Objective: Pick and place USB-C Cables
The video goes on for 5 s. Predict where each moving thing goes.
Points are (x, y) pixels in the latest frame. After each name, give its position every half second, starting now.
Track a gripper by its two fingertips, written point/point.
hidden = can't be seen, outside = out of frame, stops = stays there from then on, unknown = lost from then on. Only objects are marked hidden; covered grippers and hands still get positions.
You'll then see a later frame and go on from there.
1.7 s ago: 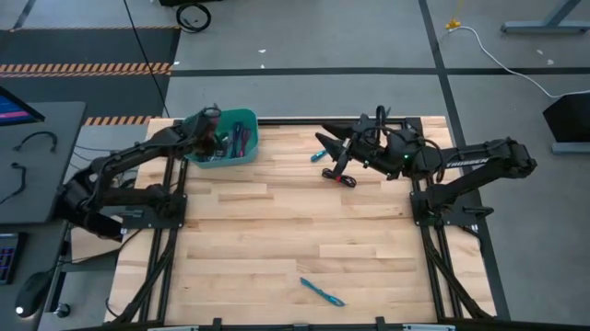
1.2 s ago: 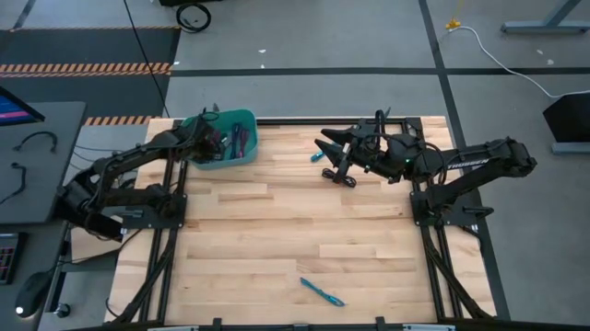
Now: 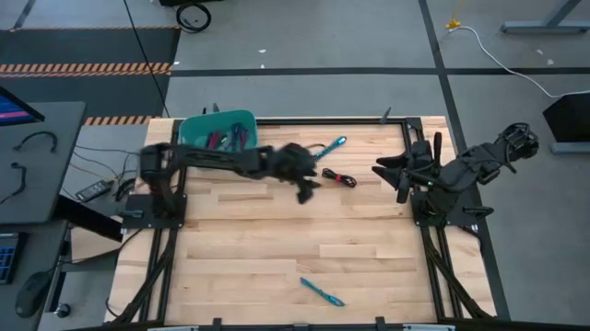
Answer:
black cable with red strap: (338, 177) (338, 177) (338, 179) (335, 182) (314, 191) (284, 192) (252, 171) (220, 150) hidden hidden hidden
robot's left gripper: (316, 175)/(319, 185) (342, 171)/(344, 184) (336, 173)/(337, 183) (333, 185)/(333, 186) (306, 194)/(306, 196) (280, 198)/(281, 199) (234, 169)/(236, 169) (214, 152)/(215, 152) (213, 154)/(217, 154) (212, 139)/(225, 144) (254, 147)/(259, 158)
robot's right gripper: (373, 168)/(376, 161) (370, 169)/(373, 163) (364, 174)/(367, 168) (362, 174)/(366, 168) (361, 185)/(364, 177) (334, 206)/(337, 196) (301, 189)/(303, 181) (292, 179)/(294, 171) (292, 181)/(295, 173) (304, 175)/(306, 167) (321, 176)/(324, 169)

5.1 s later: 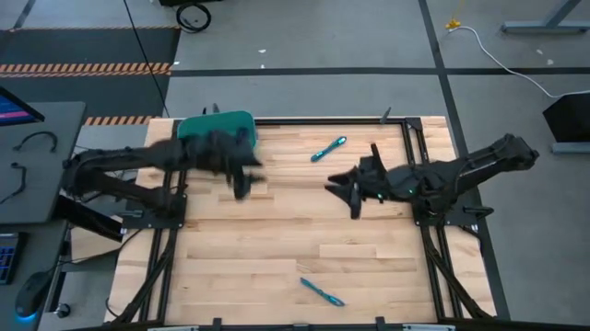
teal coiled cable: (323, 292) (323, 292) (323, 292) (323, 292) (323, 293) (322, 291) (312, 267) (274, 206) (229, 176) (215, 160) (222, 153)
robot's left gripper: (262, 164)/(265, 176) (292, 255)/(289, 268) (311, 284)/(309, 295) (317, 286)/(316, 296) (313, 280)/(311, 289) (310, 284)/(309, 288) (306, 275)/(307, 276) (267, 217)/(269, 218) (232, 184)/(233, 185) (211, 164)/(213, 165) (219, 148)/(220, 149)
robot's right gripper: (324, 185)/(327, 177) (350, 247)/(349, 237) (367, 276)/(365, 266) (359, 295)/(358, 285) (356, 298)/(355, 288) (354, 295)/(353, 286) (349, 290)/(349, 280) (322, 261)/(324, 253) (294, 210)/(296, 204) (289, 164)/(293, 158) (290, 149)/(295, 145)

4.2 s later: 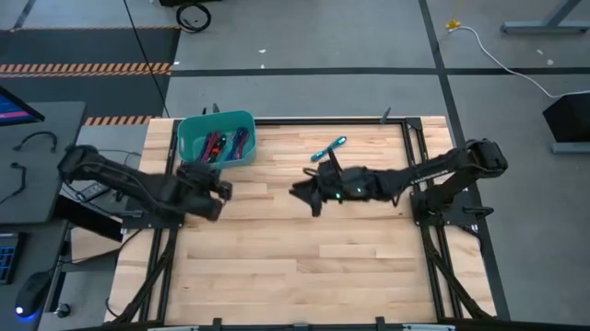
teal coiled cable: (211, 164) (218, 157) (225, 150) (230, 147) stops
robot's left gripper: (220, 171)/(221, 171) (214, 161)/(216, 162) (222, 148)/(223, 149) (224, 147)/(229, 150) (230, 153)/(238, 157) (257, 155)/(259, 162) (300, 153)/(301, 158) (330, 153)/(331, 155) (328, 149)/(331, 152) (319, 148)/(325, 153) (318, 149)/(323, 155)
robot's right gripper: (289, 192)/(292, 187) (290, 151)/(295, 146) (291, 148)/(297, 144) (291, 153)/(296, 149) (288, 163)/(292, 158) (299, 161)/(304, 154) (344, 154)/(350, 148) (359, 164)/(365, 159) (369, 159)/(374, 154) stops

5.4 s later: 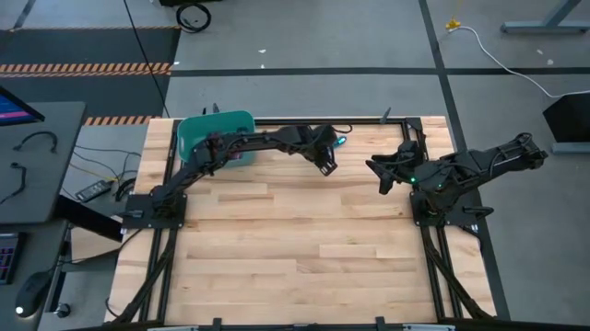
teal coiled cable: (328, 149) (328, 149) (328, 149) (328, 149) (328, 149) (328, 149) (328, 149) (327, 152) (314, 163) (288, 167) (283, 158)
robot's left gripper: (322, 155)/(326, 160) (297, 148)/(300, 154) (320, 137)/(326, 147) (312, 136)/(318, 145) (318, 141)/(322, 150) (291, 157)/(297, 162) (287, 171)/(292, 175) (285, 186)/(290, 191) (276, 182)/(281, 188) (273, 160)/(276, 165) (272, 145)/(276, 158)
robot's right gripper: (366, 162)/(371, 157) (364, 162)/(369, 158) (355, 167)/(360, 163) (358, 163)/(364, 160) (359, 155)/(363, 150) (344, 158)/(346, 151) (329, 152)/(328, 141) (331, 154)/(330, 149) (312, 164)/(313, 163) (284, 169)/(284, 167) (279, 157)/(279, 156)

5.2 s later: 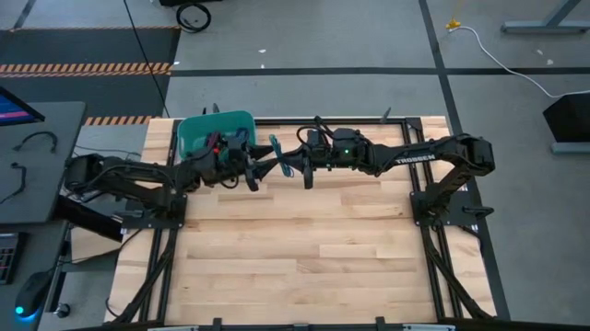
teal coiled cable: (281, 155) (281, 154) (266, 147) (233, 143) stops
robot's left gripper: (276, 147)/(280, 159) (277, 139)/(279, 145) (281, 133)/(281, 135) (223, 118)/(224, 119) (220, 125)/(221, 125) (224, 126)/(229, 129) (222, 106)/(230, 109) (231, 110)/(239, 114) (233, 111)/(240, 115) stops
robot's right gripper: (279, 157)/(279, 156) (279, 158)/(279, 156) (283, 157)/(284, 150) (299, 143)/(300, 135) (301, 159)/(302, 152) (326, 164)/(327, 160) (375, 161)/(376, 158) (402, 150)/(403, 148) (382, 155)/(382, 153) (368, 171)/(368, 171) (369, 178)/(369, 178)

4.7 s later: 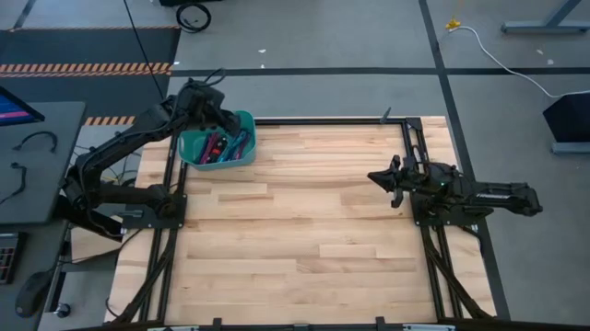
robot's left gripper: (232, 113)/(240, 117) (231, 115)/(238, 119) (220, 120)/(228, 123) (218, 128)/(224, 132) (239, 155)/(240, 159) (234, 164)/(234, 169) (212, 170)/(210, 181) (220, 174)/(219, 186) (231, 186)/(231, 197) (228, 182)/(227, 193) (230, 183)/(230, 191)

